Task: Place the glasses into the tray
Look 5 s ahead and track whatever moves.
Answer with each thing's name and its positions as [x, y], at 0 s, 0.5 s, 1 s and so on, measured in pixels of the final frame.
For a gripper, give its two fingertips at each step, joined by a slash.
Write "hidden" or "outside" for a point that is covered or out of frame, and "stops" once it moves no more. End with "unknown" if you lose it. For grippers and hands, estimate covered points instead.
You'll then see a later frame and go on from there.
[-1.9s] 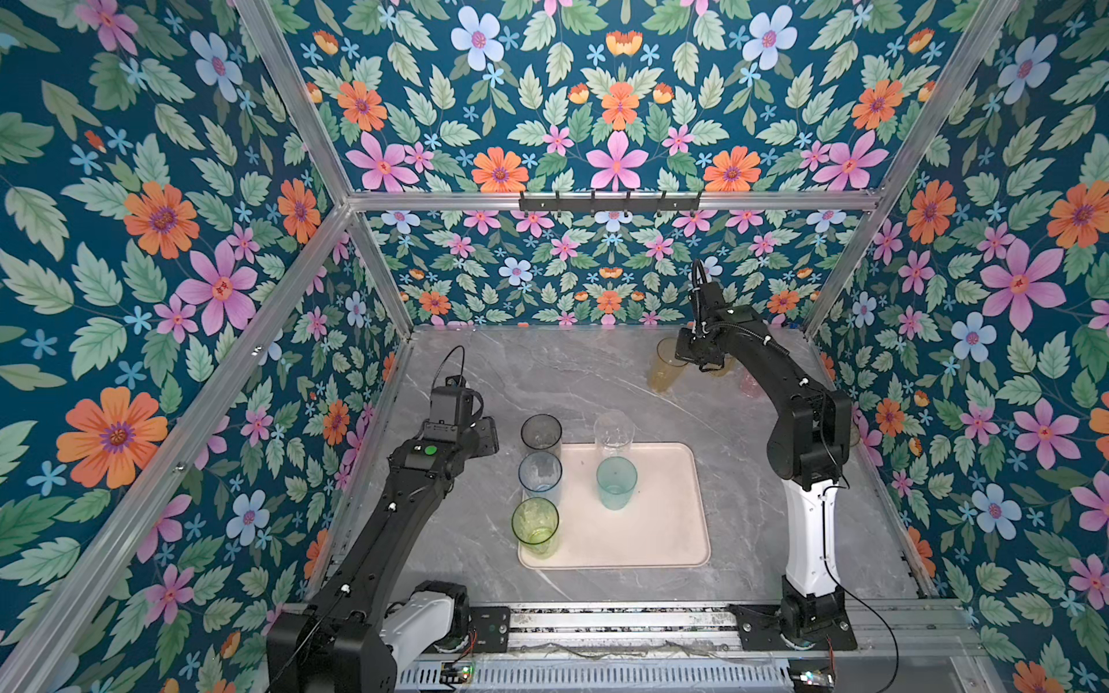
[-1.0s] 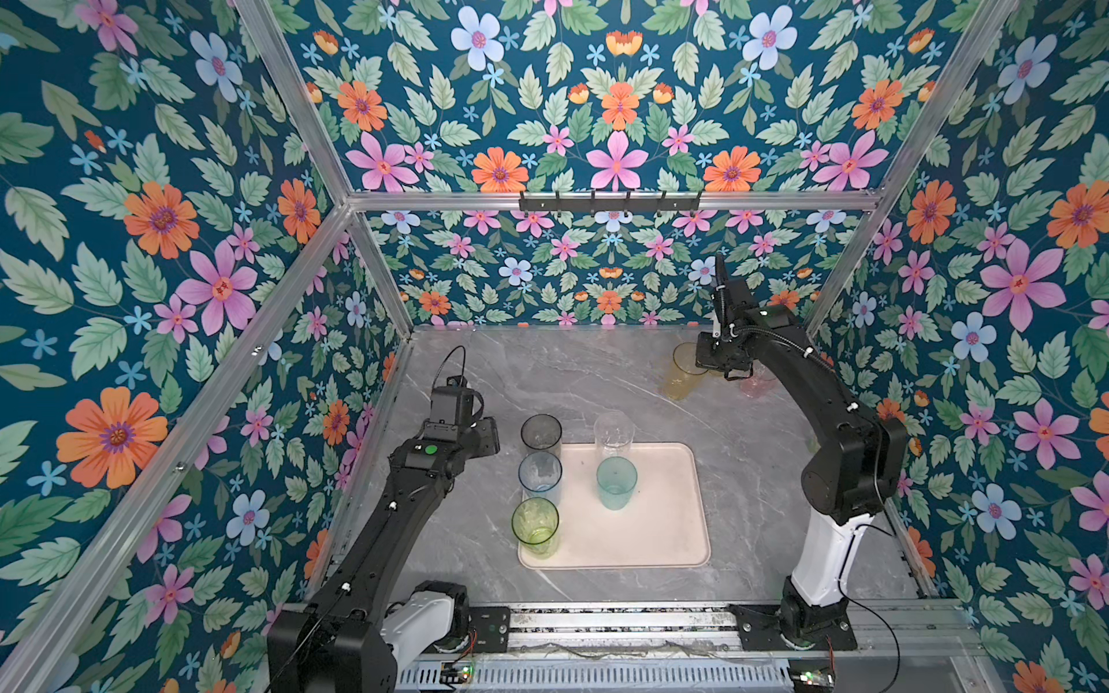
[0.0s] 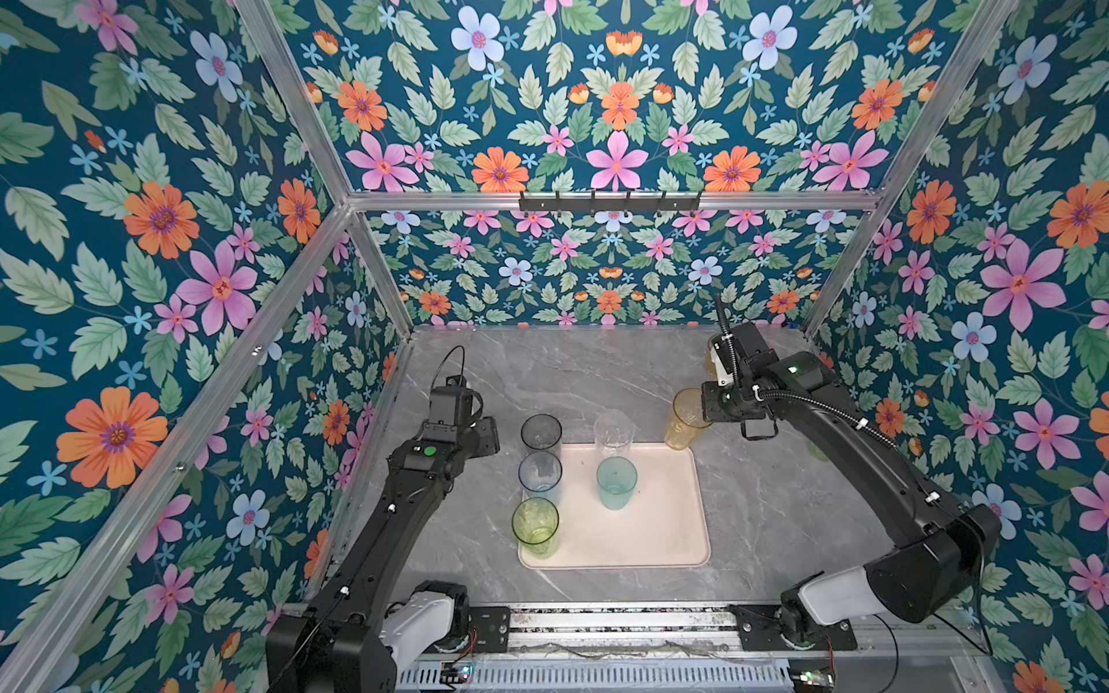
tall amber glass: [688, 418] [686, 452] [667, 497] [657, 506] [638, 518] [619, 523] stops
right gripper: [700, 414]/[707, 418] [698, 450]/[705, 452] [679, 494]/[686, 495] [667, 505]/[674, 506] [647, 516]/[654, 518] [629, 521]/[636, 523] [626, 521]/[632, 522] [626, 519]/[634, 521] [628, 518]/[639, 520] [633, 515]/[645, 517] [648, 490]/[661, 493]

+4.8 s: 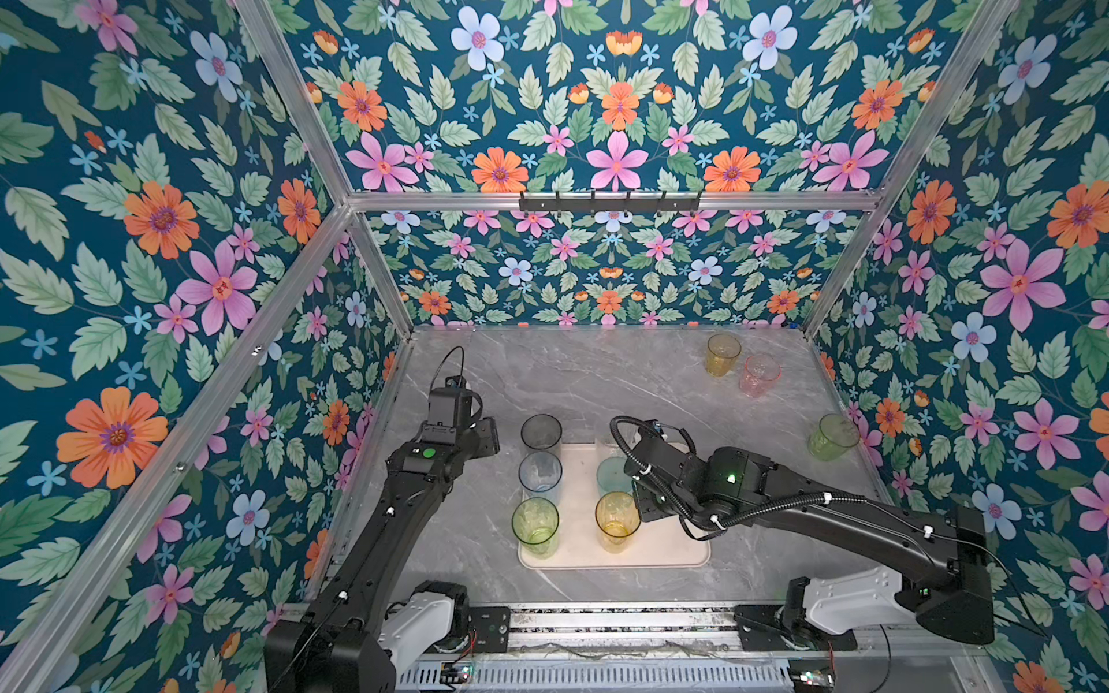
right gripper: [636, 509]/[650, 511] [665, 462]/[678, 465] [689, 420]/[700, 424] [708, 384]/[718, 389] [717, 360]/[727, 365] [737, 351]/[746, 356] [733, 345]/[742, 352] [731, 346]/[740, 352] [729, 349]/[737, 354] stops

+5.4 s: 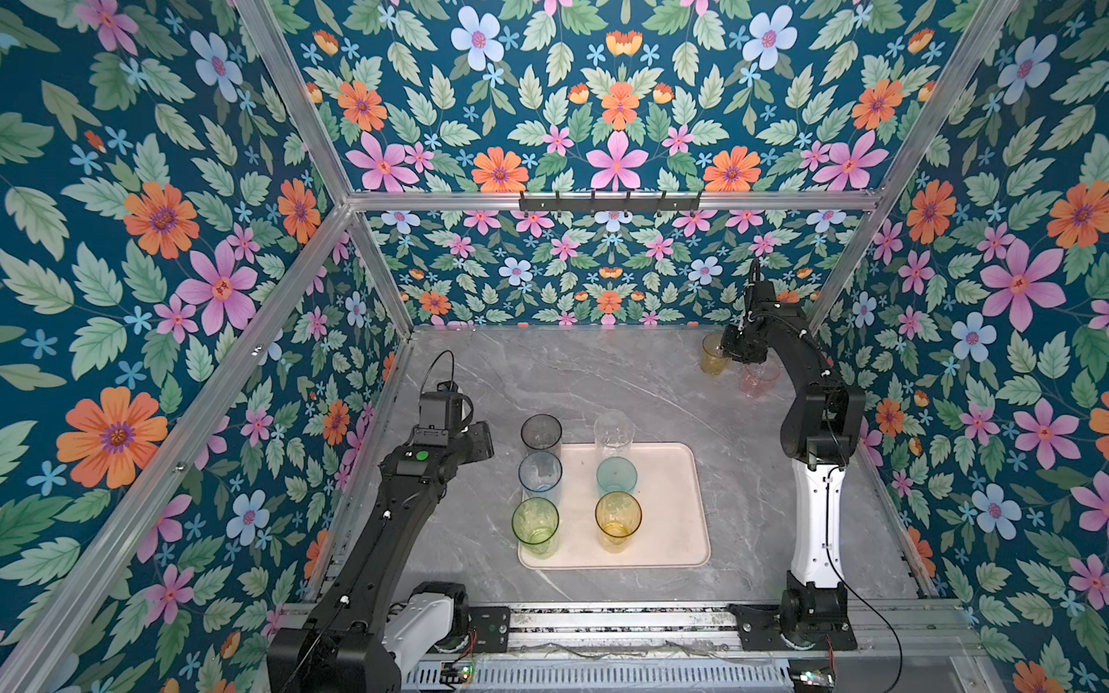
short amber glass: [716, 353] [708, 355] [704, 355] [702, 355] [703, 357] [703, 365] [685, 399] [671, 423] [668, 437] [667, 444] [666, 448]
right gripper: [721, 350]/[726, 355] [715, 351]/[720, 357] [711, 352]/[717, 357] [709, 352]/[714, 357] [709, 354]/[714, 358] [708, 361]/[713, 365] [692, 400]/[697, 403] [677, 426]/[683, 428] [674, 440]/[679, 442] [672, 448]/[677, 449] [671, 451]/[676, 453]

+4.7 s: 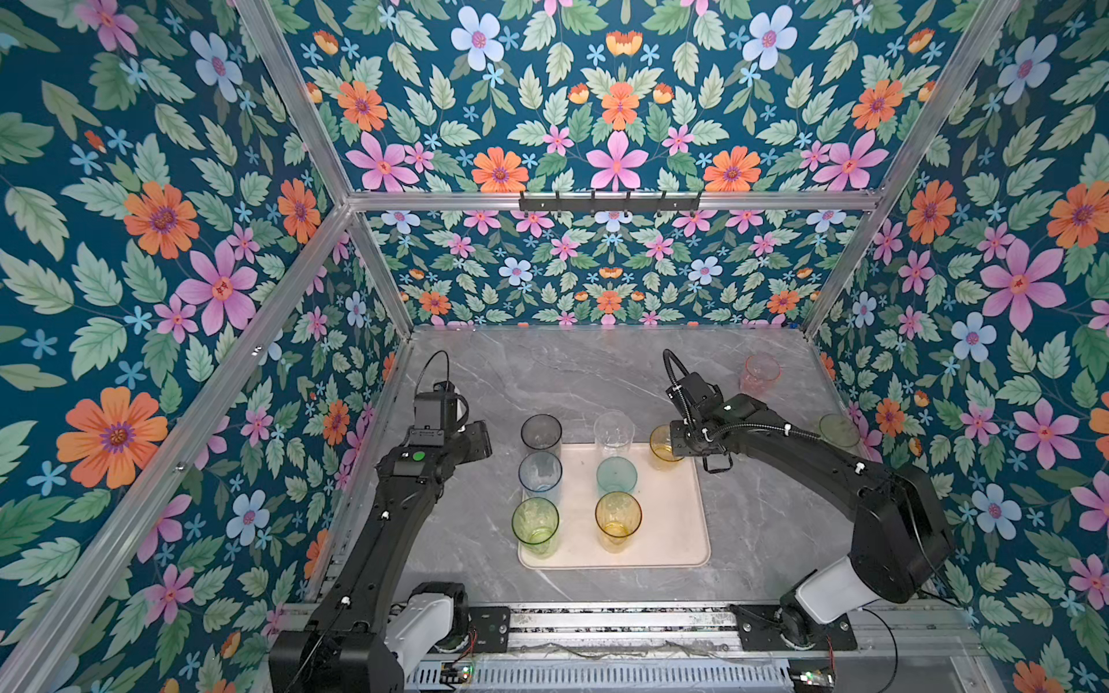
right gripper: [672, 449]/[677, 450] [671, 452]/[676, 454] [669, 450]/[677, 453] [671, 445]/[681, 448] [685, 425]/[696, 430] [710, 395]/[720, 401] [742, 360]/[750, 367] [757, 357]/[766, 363] [764, 356]/[771, 363] [762, 360]/[770, 368] [760, 366]/[768, 374]

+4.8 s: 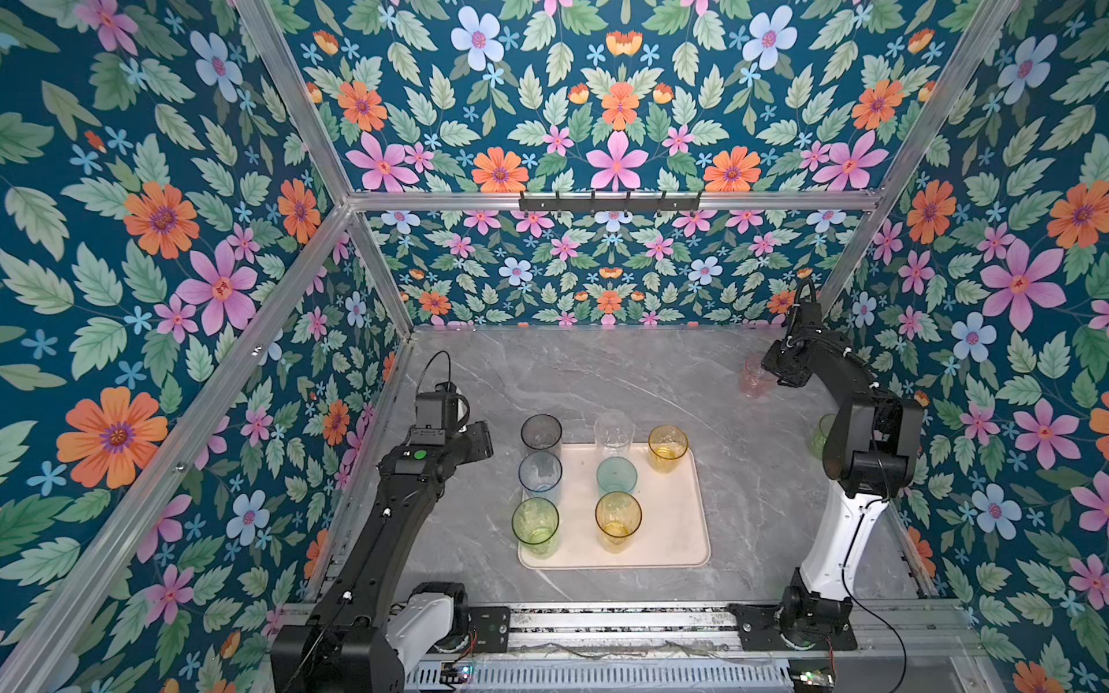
pink glass: [759, 374] [758, 374] [758, 373] [755, 375] [747, 394] [742, 426] [736, 457] [703, 476] [680, 480] [672, 483] [671, 486]
right gripper: [761, 364]/[769, 372] [760, 370]/[766, 377] [760, 374]/[765, 379] [757, 378]/[762, 383] [750, 399]/[756, 404] [750, 432]/[756, 436] [750, 464]/[756, 468] [710, 483]/[715, 485] [682, 487]/[688, 489] [672, 488]/[677, 490] [671, 490]/[676, 492]

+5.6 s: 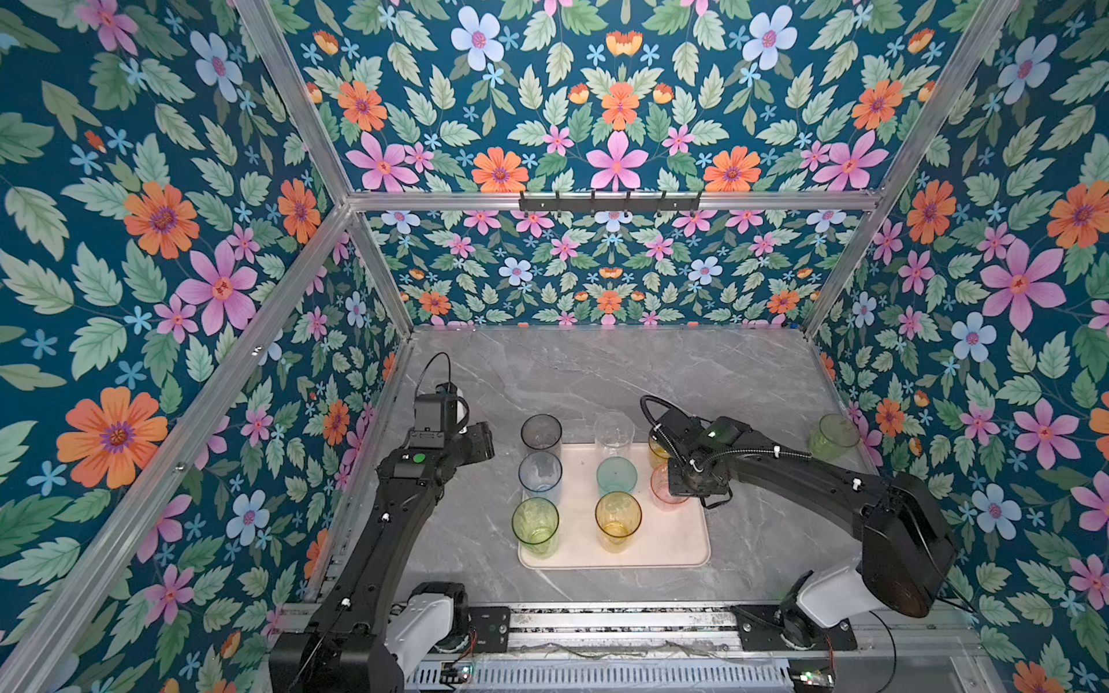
right gripper: [669, 490]/[676, 492] [671, 487]/[681, 489] [689, 467]/[699, 471] [717, 442]/[727, 449] [762, 414]/[770, 422] [801, 401]/[810, 411] [828, 406]/[836, 418] [842, 415]/[849, 427] [840, 422]/[847, 434] [835, 430]/[841, 441] [830, 437]/[836, 448]

